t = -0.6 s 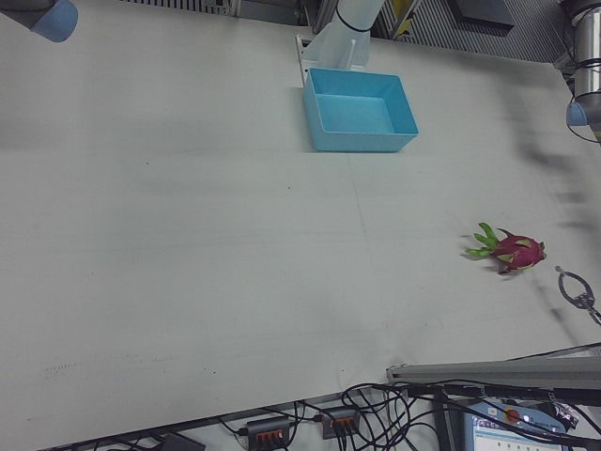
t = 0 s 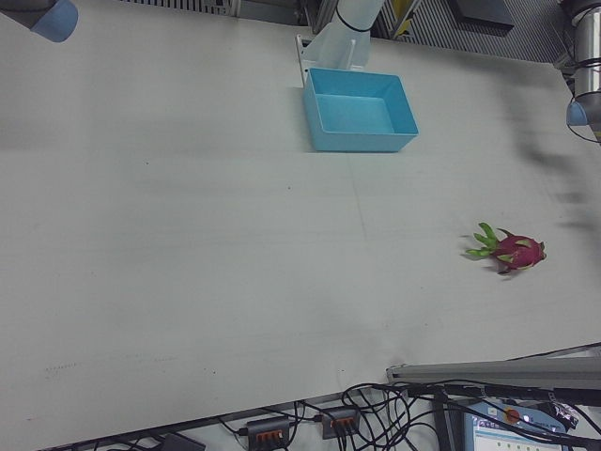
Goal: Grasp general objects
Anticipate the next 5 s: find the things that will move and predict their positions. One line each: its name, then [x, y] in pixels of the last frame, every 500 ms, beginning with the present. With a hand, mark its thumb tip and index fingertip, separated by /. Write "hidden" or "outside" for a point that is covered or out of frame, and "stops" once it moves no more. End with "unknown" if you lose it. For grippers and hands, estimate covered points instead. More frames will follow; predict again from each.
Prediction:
robot hand: outside outside outside [588, 172]/[598, 213] [553, 187]/[571, 228] [525, 202]/[547, 247] [507, 216]/[529, 270] [504, 221]/[524, 275] [501, 226]/[519, 280] [500, 230]/[518, 284] [501, 231]/[522, 286]

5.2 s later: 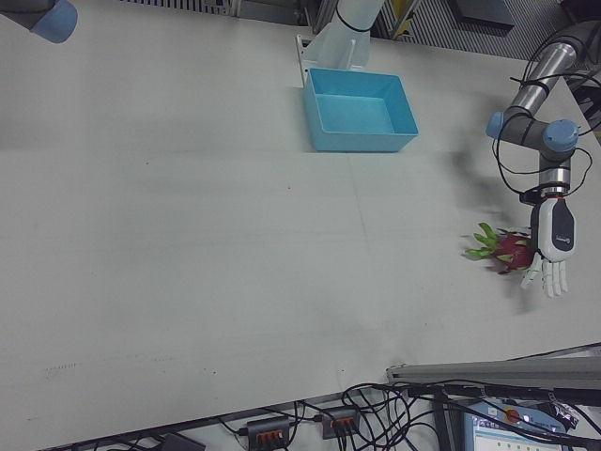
pink dragon fruit: [511, 250] [513, 249] [516, 247] [515, 230] [500, 196] [485, 162] [460, 130] [423, 102] [386, 73] [368, 61] [367, 61]
robot hand: [501, 231]/[523, 287] [508, 231]/[522, 275] [516, 229]/[524, 265] [519, 213]/[523, 249] [510, 183]/[503, 214] [502, 152]/[483, 180] [478, 125]/[455, 148] [434, 101]/[414, 118] [390, 77]/[374, 89] [370, 66]/[354, 76] [370, 66]/[353, 76]

